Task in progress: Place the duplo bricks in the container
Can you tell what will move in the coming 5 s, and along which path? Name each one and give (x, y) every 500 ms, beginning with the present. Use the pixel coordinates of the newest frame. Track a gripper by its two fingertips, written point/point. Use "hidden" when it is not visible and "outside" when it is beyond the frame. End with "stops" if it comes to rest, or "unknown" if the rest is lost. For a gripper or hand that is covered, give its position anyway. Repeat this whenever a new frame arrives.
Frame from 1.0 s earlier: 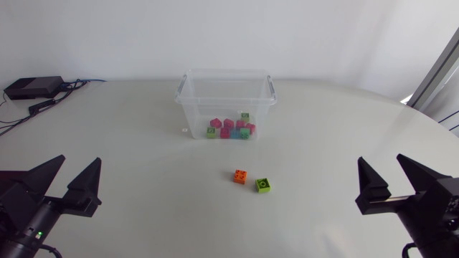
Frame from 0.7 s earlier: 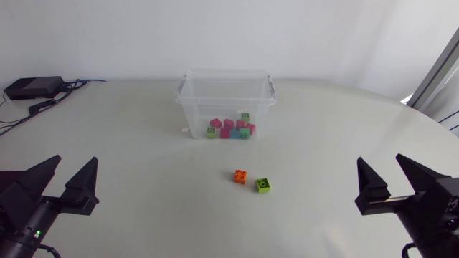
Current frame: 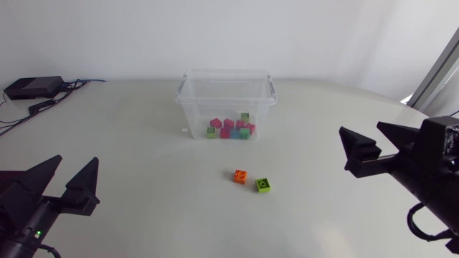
lime green duplo brick: (263, 186) (263, 186) (263, 186) (264, 186) (266, 133) (256, 74) (240, 114) (243, 120) (244, 119) hidden (244, 119)
robot's right gripper: (336, 134)/(375, 129) (263, 157)/(294, 151) (253, 187)/(282, 180) (255, 191)/(272, 187) (262, 151)/(272, 150) (247, 64)/(257, 65) (229, 87)/(249, 85) (233, 115)/(260, 103) (243, 198)/(252, 173) (240, 195)/(247, 173) (240, 186)/(243, 178)

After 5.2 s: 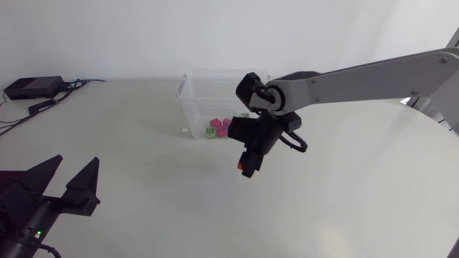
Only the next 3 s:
orange duplo brick: (243, 164) (238, 85) (235, 83) (237, 116) stops
robot's right gripper: (245, 172)/(248, 164) (241, 74)/(248, 69) (226, 90)/(240, 81) (268, 50)/(298, 35) (317, 95)/(352, 80) (344, 135)/(383, 125) (358, 150)/(401, 145)

